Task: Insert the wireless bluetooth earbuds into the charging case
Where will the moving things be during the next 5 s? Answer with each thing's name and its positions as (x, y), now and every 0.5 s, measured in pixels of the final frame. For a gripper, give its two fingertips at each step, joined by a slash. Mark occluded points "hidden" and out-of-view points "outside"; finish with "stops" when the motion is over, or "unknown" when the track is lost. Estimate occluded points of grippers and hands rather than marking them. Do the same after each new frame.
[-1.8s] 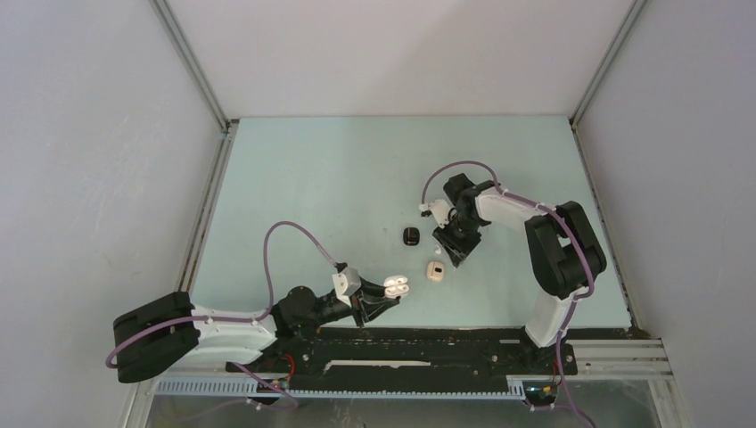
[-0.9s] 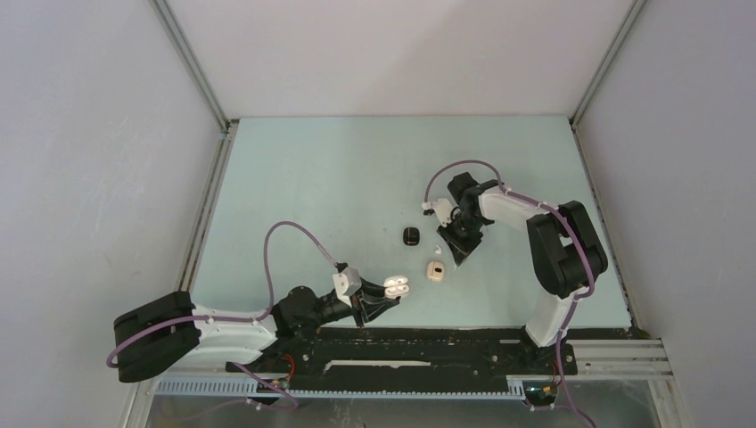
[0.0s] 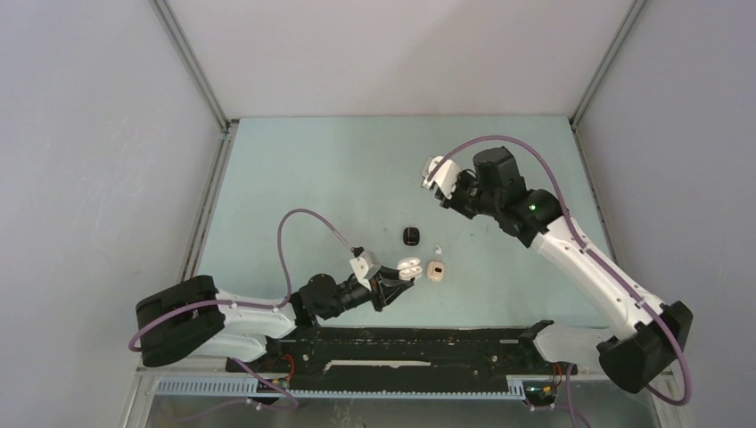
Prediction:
white charging case: (410, 268) (404, 259) (400, 254) (398, 252) (399, 253) (399, 253) (399, 253) (398, 253) (398, 260) (398, 259) (410, 269)
robot's left gripper: (410, 275)/(413, 281) (405, 266)/(409, 271) (401, 260)/(405, 265) (403, 261)/(406, 266) (405, 262)/(408, 267) (405, 263)/(408, 268) (405, 262)/(408, 267) (404, 262)/(407, 267) (403, 267)/(407, 272) (404, 267)/(407, 272) (407, 277)/(410, 283)
robot's right gripper: (446, 197)/(447, 194) (432, 214)/(433, 210) (410, 239)/(411, 235) (400, 245)/(400, 242) (396, 250)/(396, 247) (394, 253)/(394, 249) (394, 253)/(394, 250) (396, 255)/(396, 252) (397, 267)/(396, 253) (404, 269)/(402, 247) (431, 240)/(433, 221)

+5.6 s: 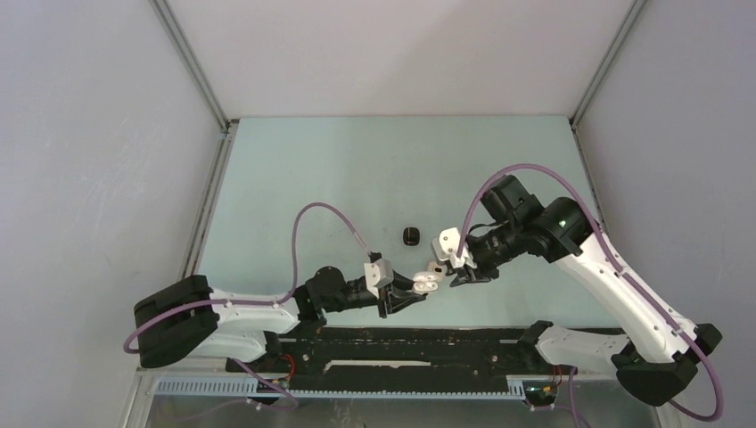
white charging case: (425, 281) (424, 279) (405, 273) (400, 273) (399, 273) (398, 274) (396, 276) (395, 280) (398, 283) (405, 286) (409, 287)
first white earbud: (431, 285) (429, 282) (410, 275) (406, 275) (405, 275) (404, 276) hidden hidden hidden hidden hidden
robot's left gripper: (424, 289)/(426, 295) (422, 286)/(424, 293) (403, 281)/(406, 287) (399, 280)/(402, 286) (399, 280)/(402, 286) (399, 281)/(402, 286) (392, 281)/(395, 287) (387, 280)/(390, 286) (397, 285)/(399, 292) (403, 289)/(405, 296) (405, 293)/(407, 299)
robot's right gripper: (450, 285)/(447, 277) (443, 278)/(441, 269) (436, 240)/(441, 231) (433, 252)/(441, 243) (435, 253)/(441, 245) (438, 253)/(441, 249) (438, 256)/(441, 252) (432, 290)/(433, 288) (426, 293)/(427, 292) stops

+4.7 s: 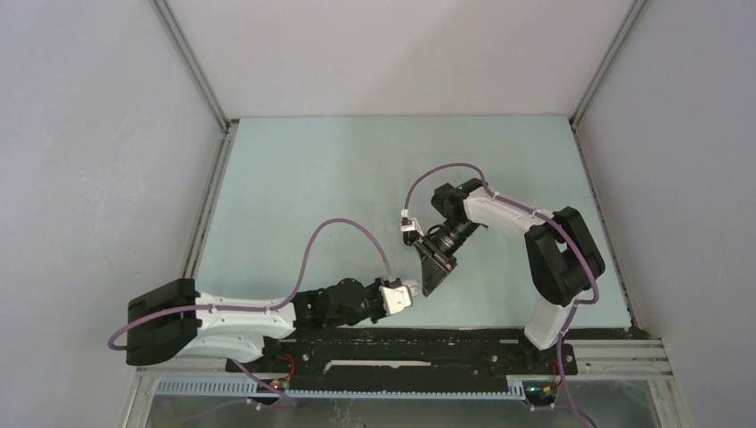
second white earbud: hidden hidden hidden hidden hidden hidden hidden hidden (431, 318) (439, 336) (439, 336)
robot's right gripper: (424, 294)/(426, 293) (424, 293)/(426, 292) (424, 295)/(426, 294) (424, 297)/(425, 296) (424, 299)/(426, 298) (426, 302)/(428, 301) (426, 304)/(428, 302) (426, 303)/(428, 301) (424, 300)/(428, 297) (430, 283)/(440, 275) (453, 284)/(463, 257)

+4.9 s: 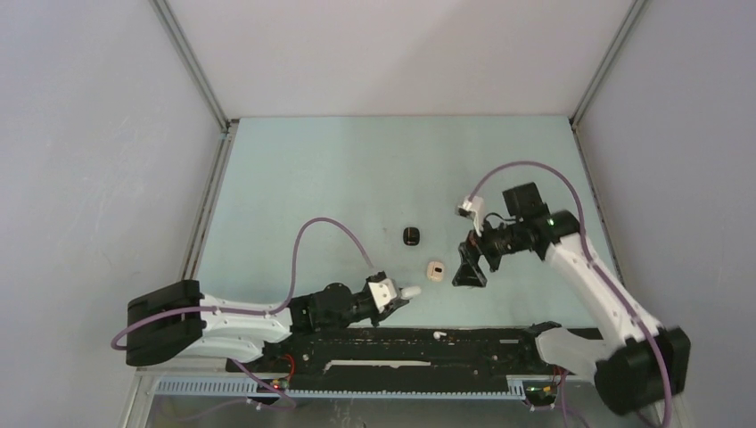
white charging case: (409, 292) (396, 287) (379, 279) stops
robot's left gripper: (406, 293)/(409, 299) (393, 289)/(396, 295) (378, 281)/(382, 286) stops
robot's right gripper: (453, 281)/(463, 256) (442, 307)/(441, 299) (441, 324)/(437, 318) (442, 338)/(434, 333) (442, 337)/(433, 332) (439, 336)/(435, 334) (435, 323)/(434, 322) (435, 338)/(427, 333) (433, 336)/(423, 332) (433, 335)/(430, 334) (438, 316)/(435, 314)

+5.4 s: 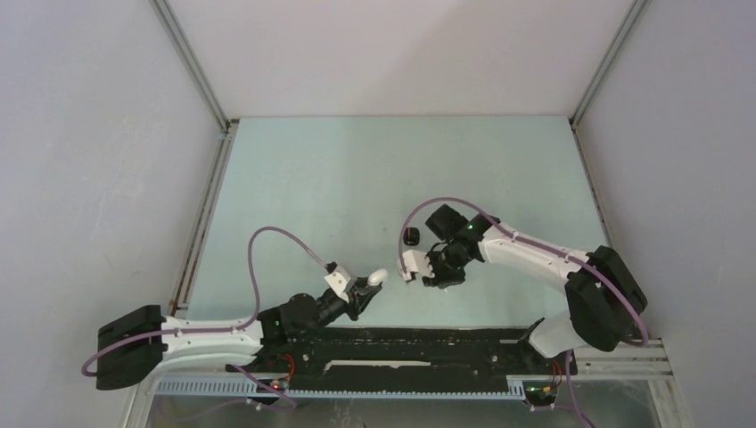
white charging case: (378, 277) (390, 284) (404, 291) (409, 294) (414, 299) (409, 298) (402, 296) (401, 296) (401, 296) (399, 294) (380, 272)
first white earbud: hidden hidden hidden hidden (421, 301) hidden hidden hidden hidden (405, 298) (388, 274)
robot's left gripper: (376, 280)/(380, 284) (387, 290)/(390, 294) (401, 293)/(403, 298) (410, 297)/(413, 303) (412, 303)/(414, 309) (413, 302)/(415, 308) (399, 297)/(401, 303) (403, 305)/(405, 312) (406, 310)/(407, 316) (398, 301)/(400, 307) (384, 279)/(387, 285)
robot's right gripper: (440, 287)/(438, 282) (443, 276)/(442, 264) (423, 283)/(420, 258) (415, 298)/(410, 274) (417, 290)/(413, 268) (422, 275)/(420, 255) (418, 295)/(414, 263) (414, 305)/(408, 275) (414, 292)/(410, 266) (420, 261)/(424, 246) (418, 281)/(423, 275)

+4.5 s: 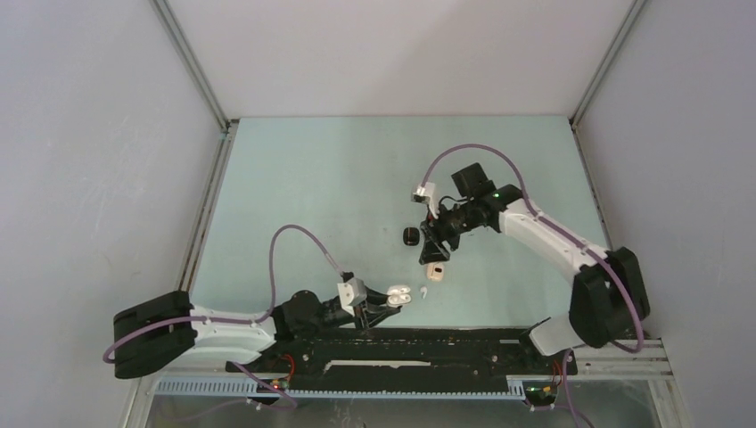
white charging case: (399, 294) (380, 272) (380, 273) (380, 273) (380, 273) (382, 276) (392, 271) (405, 261) (424, 253) stops
first white earbud: (405, 298) (388, 274) (387, 275) (387, 275) (387, 275) (389, 278) (398, 273) (411, 262) (430, 255) (428, 257) hidden
second white earbud: (424, 292) (424, 292) hidden (424, 292) (425, 291) hidden hidden hidden (432, 240) (427, 243) (425, 248)
robot's left gripper: (398, 301)/(400, 307) (383, 279)/(386, 285) (381, 279)/(384, 285) (382, 280)/(385, 286) (382, 280)/(385, 285) (383, 281)/(386, 287) (387, 287)/(390, 292) (403, 269)/(406, 274) (426, 259)/(428, 265) stops
robot's right gripper: (420, 261)/(424, 246) (418, 282)/(423, 275) (418, 296)/(425, 285) (419, 292)/(426, 283) (422, 291)/(426, 284) (426, 280)/(427, 277) (427, 235)/(428, 231) (437, 198)/(438, 194) (430, 238)/(431, 234) (426, 240)/(426, 236) (428, 247)/(428, 244)

